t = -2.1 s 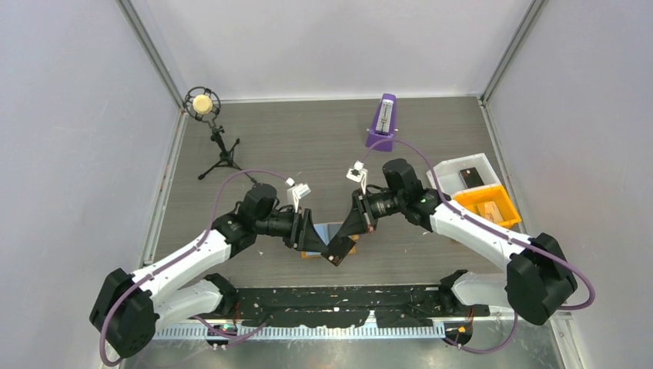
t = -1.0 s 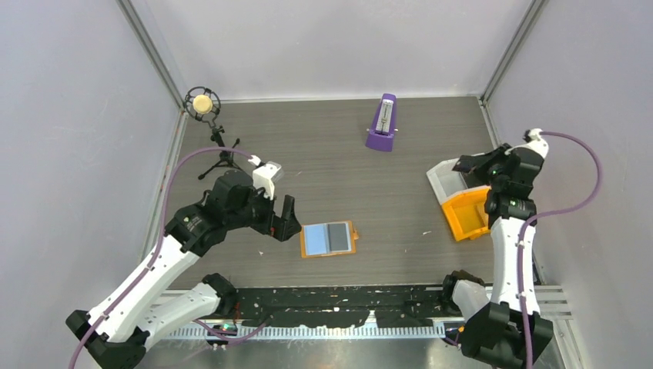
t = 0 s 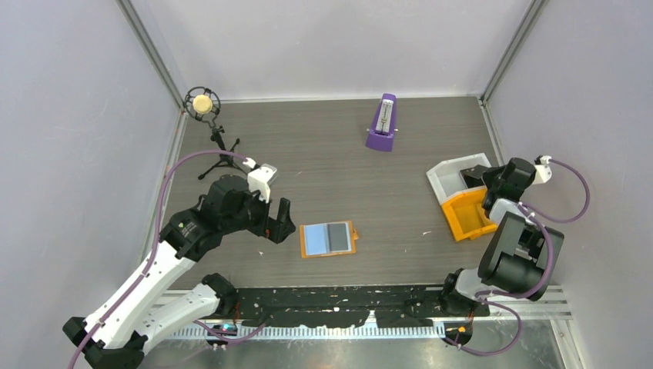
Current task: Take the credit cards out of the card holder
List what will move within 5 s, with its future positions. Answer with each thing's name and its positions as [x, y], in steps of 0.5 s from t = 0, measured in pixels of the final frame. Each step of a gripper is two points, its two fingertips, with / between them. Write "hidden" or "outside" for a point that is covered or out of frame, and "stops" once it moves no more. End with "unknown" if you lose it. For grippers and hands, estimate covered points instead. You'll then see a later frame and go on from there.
orange bin: [472, 213] [471, 211] [471, 211] [471, 211] [473, 211] [476, 211] [477, 210] [479, 210] [484, 210] stops
robot's left gripper: [268, 213]/[295, 227] [268, 213]/[295, 227] [268, 213]/[295, 227] [268, 213]/[294, 227] [267, 213]/[294, 227] [268, 213]/[294, 228] [268, 214]/[294, 228] [268, 214]/[294, 230] [270, 216]/[295, 232] [260, 212]/[289, 224] [279, 225]/[304, 232]
robot's right gripper: [491, 170]/[491, 170] [491, 170]/[492, 171] [493, 172]/[495, 176] [502, 169]/[504, 174] [462, 165]/[466, 168] [427, 200]/[429, 202] [431, 217]/[433, 219] [441, 222]/[443, 224] [454, 235]/[456, 238] [457, 225]/[459, 227] [419, 197]/[423, 199]

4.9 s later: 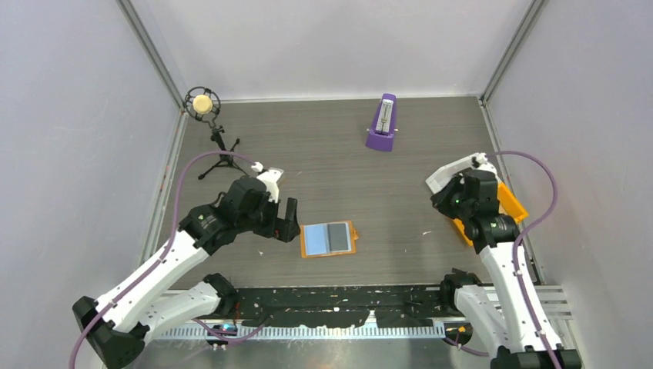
black credit card: [339, 236] [339, 236] [339, 236] [339, 236] [337, 236] [336, 236] [333, 233] [331, 233] [329, 234] [319, 237] [315, 238]
robot's left gripper: [272, 222]/[299, 230] [300, 233]/[319, 232] [306, 231]/[319, 226] [310, 235]/[319, 231] [312, 239]/[314, 238] [312, 241]/[313, 241] [313, 241]/[313, 241] [313, 241]/[314, 241] [313, 241]/[314, 241] [313, 241]/[313, 241] [296, 233]/[303, 232]
robot's right gripper: [433, 198]/[436, 200] [357, 217]/[367, 218] [328, 231]/[340, 232] [334, 233]/[344, 234] [341, 234]/[351, 235] [339, 234]/[348, 234] [328, 236]/[336, 237] [327, 234]/[336, 235] [323, 232]/[331, 233] [320, 231]/[328, 232] [338, 230]/[347, 231]

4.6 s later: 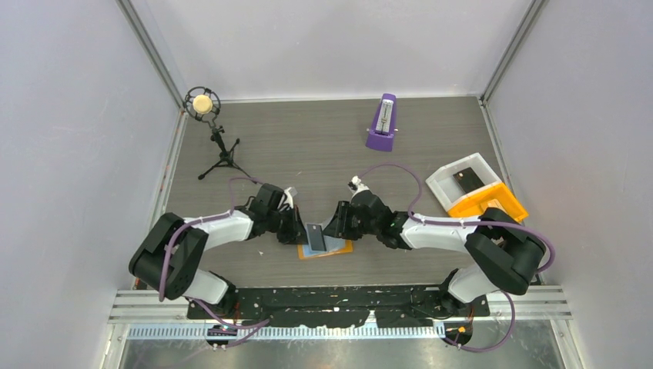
robot's left gripper: [311, 242]/[312, 241] [292, 223]/[306, 220] [291, 235]/[304, 232] [294, 244]/[302, 242] [300, 245]/[302, 245] [299, 242]/[303, 241] [304, 239]/[305, 238] stops
robot's right gripper: [324, 232]/[331, 233] [338, 223]/[347, 223] [317, 229]/[326, 230] [312, 234]/[321, 235] [315, 234]/[324, 235] stops

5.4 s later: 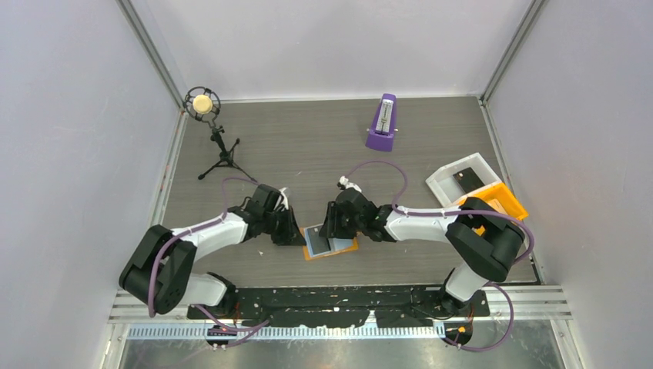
black credit card: [318, 240] [320, 240] [321, 240] [321, 240] [321, 240] [322, 239] [325, 239] [328, 237] [341, 225] stops
robot's left gripper: [305, 242]/[305, 242] [310, 239]/[311, 239] [311, 240]/[311, 240] [311, 240]/[311, 240] [311, 240]/[311, 240] [311, 240]/[311, 240] [312, 240]/[313, 240] [312, 241]/[313, 240] [311, 241]/[312, 241] [312, 222]/[322, 219] [323, 222]/[331, 221]
robot's right gripper: [320, 234]/[330, 234] [321, 235]/[331, 235] [327, 233]/[333, 234] [326, 233]/[329, 234] [328, 235]/[332, 236] [326, 235]/[328, 236] [330, 233]/[330, 233] [334, 232]/[335, 232] [346, 223]/[346, 223] [356, 214]/[356, 214] [352, 225]/[352, 225]

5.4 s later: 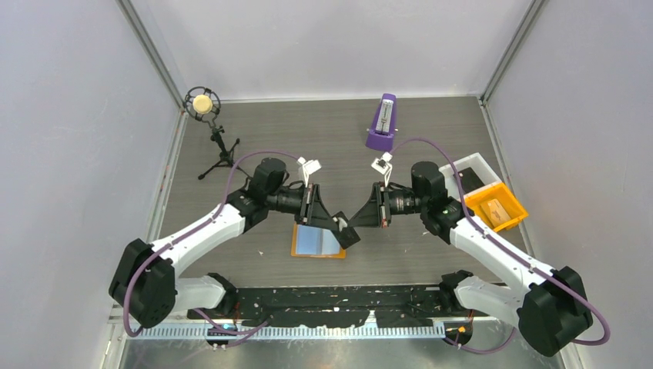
black credit card: [345, 230] [346, 221] [348, 210] [350, 199] [384, 190] [424, 181] [464, 172] [468, 176] stops
robot's left gripper: [335, 227]/[337, 226] [340, 221]/[340, 221] [338, 205]/[339, 205] [342, 198]/[342, 197] [340, 200]/[343, 198] [324, 207]/[341, 204] [302, 219]/[324, 225] [293, 224]/[315, 235] [289, 224]/[312, 235] stops
robot's right gripper: [348, 223]/[348, 223] [348, 218]/[353, 217] [359, 205]/[364, 209] [361, 204]/[362, 207] [361, 201]/[361, 201] [409, 169]/[410, 169] [471, 175]/[471, 175] [479, 178]/[480, 178] [479, 172]/[479, 173] [480, 176]/[481, 178] [486, 175]/[489, 179]

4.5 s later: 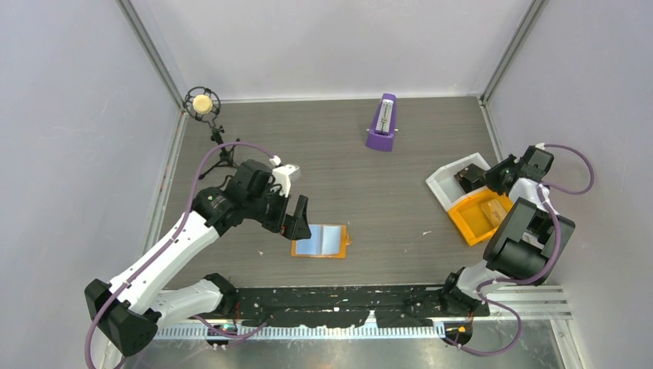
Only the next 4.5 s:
robot's left gripper: [287, 224]/[311, 235] [286, 223]/[310, 234] [286, 223]/[310, 234] [285, 222]/[309, 233] [284, 222]/[308, 233] [284, 223]/[309, 233] [283, 222]/[308, 233] [282, 218]/[308, 229] [274, 200]/[302, 208] [276, 206]/[301, 213]
robot's right gripper: [480, 176]/[481, 178] [486, 175]/[489, 179] [475, 168]/[476, 168] [460, 177]/[460, 177] [454, 182]/[455, 182] [458, 182]/[458, 182] [462, 182]/[462, 182] [448, 164]/[452, 165] [415, 180]/[443, 184] [402, 197]/[423, 197]

